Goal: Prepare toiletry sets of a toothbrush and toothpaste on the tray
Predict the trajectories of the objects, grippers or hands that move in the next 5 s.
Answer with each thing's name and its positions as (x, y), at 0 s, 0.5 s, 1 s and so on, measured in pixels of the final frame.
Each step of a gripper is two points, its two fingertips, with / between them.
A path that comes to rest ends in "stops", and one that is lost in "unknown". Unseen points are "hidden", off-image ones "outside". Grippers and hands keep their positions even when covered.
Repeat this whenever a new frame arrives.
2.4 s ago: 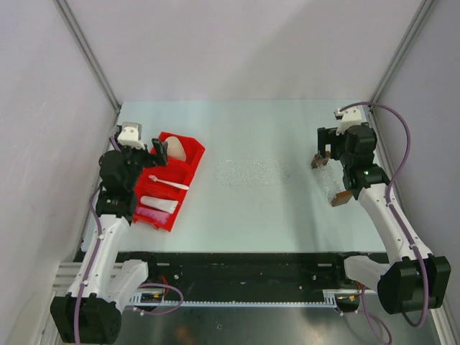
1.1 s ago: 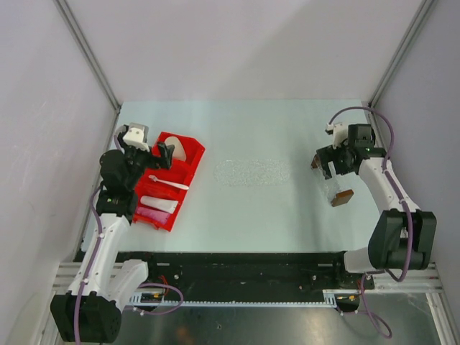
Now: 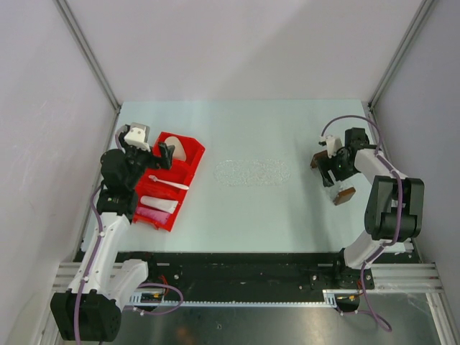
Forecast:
clear holder with brown wooden ends: (332, 178) (320, 167) (298, 152) (272, 158) (263, 165) stops
robot's left gripper: (148, 139)/(173, 145) (150, 140)/(174, 146) (152, 142)/(176, 149) (153, 144)/(177, 152) stops
robot's right gripper: (325, 184)/(341, 176) (324, 171)/(338, 159) (296, 162)/(303, 146) (275, 168)/(275, 151) (267, 175)/(263, 158) stops

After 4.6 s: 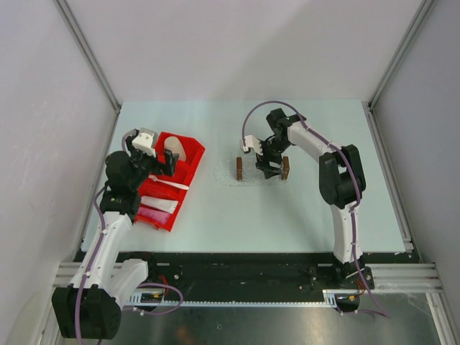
clear holder with brown wooden ends: (262, 168) (262, 168) (262, 167) (259, 167) (251, 169) (246, 169) stops
robot's right gripper: (266, 178)/(263, 162) (266, 178)/(263, 161) (266, 178)/(263, 159) (264, 176)/(261, 160) (254, 180)/(251, 163) (248, 178)/(246, 161) stops

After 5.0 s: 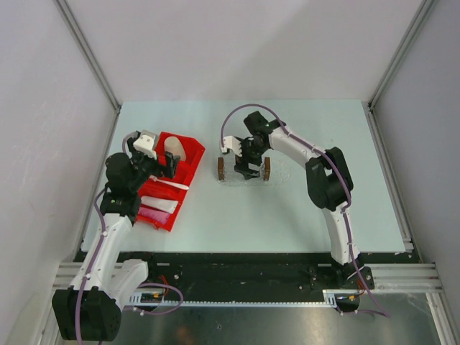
robot's right gripper: (246, 179)/(244, 159) (244, 178)/(244, 158) (243, 173)/(243, 152) (241, 170)/(242, 149) (234, 163)/(238, 144) (230, 162)/(235, 142) (231, 164)/(237, 144) (231, 164)/(236, 144) stops

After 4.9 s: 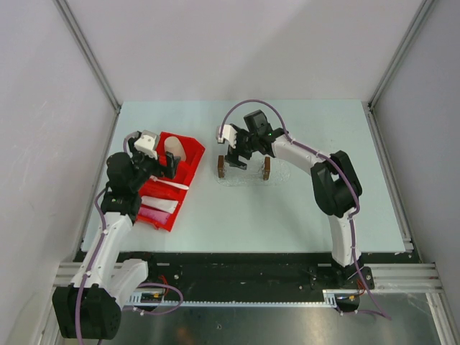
robot's left gripper: (156, 148)/(179, 156) (156, 148)/(179, 156) (156, 148)/(179, 156) (156, 148)/(179, 157) (156, 148)/(179, 157) (156, 148)/(179, 157) (164, 151)/(186, 160) (191, 149)/(208, 163) (204, 158)/(219, 174) stops
robot's right gripper: (230, 166)/(233, 145) (230, 169)/(232, 148) (235, 175)/(236, 155) (234, 166)/(236, 148) (235, 168)/(238, 149) (238, 163)/(241, 144) (262, 140)/(272, 124) (278, 142)/(293, 130) (281, 151)/(296, 138) (276, 159)/(290, 146) (274, 160)/(288, 146)

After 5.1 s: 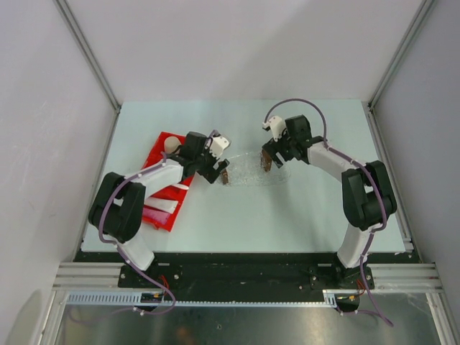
robot's left gripper: (204, 159)/(219, 174) (202, 158)/(217, 173) (199, 156)/(214, 171) (198, 154)/(212, 170) (198, 151)/(213, 167) (210, 155)/(224, 172) (211, 155)/(225, 172) (211, 154)/(225, 170) (212, 155)/(225, 171) (216, 158)/(229, 173) (217, 161)/(229, 177)
robot's right gripper: (273, 160)/(287, 147) (271, 163)/(286, 149) (269, 168)/(284, 152) (268, 170)/(282, 154) (268, 174)/(282, 158) (257, 176)/(269, 160) (259, 173)/(273, 157) (257, 172)/(270, 156) (256, 171)/(268, 157) stops

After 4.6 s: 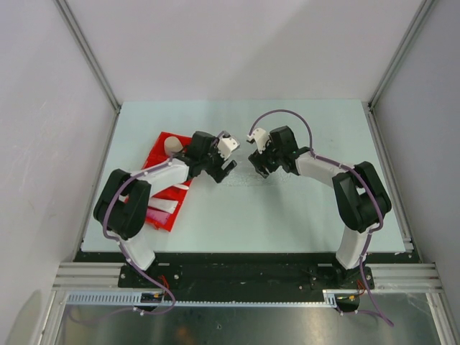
robot's left gripper: (216, 158)/(229, 174) (217, 162)/(230, 178) (218, 165)/(230, 182) (217, 167)/(229, 183) (218, 167)/(230, 184) (218, 167)/(230, 185) (217, 166)/(230, 184) (204, 149)/(220, 166) (168, 131)/(190, 142) (160, 137)/(181, 145) (164, 142)/(184, 149)
robot's right gripper: (256, 171)/(266, 159) (257, 172)/(267, 160) (259, 174)/(269, 163) (258, 177)/(268, 165) (259, 178)/(269, 166) (259, 179)/(270, 167) (259, 175)/(271, 160) (262, 165)/(276, 149) stops

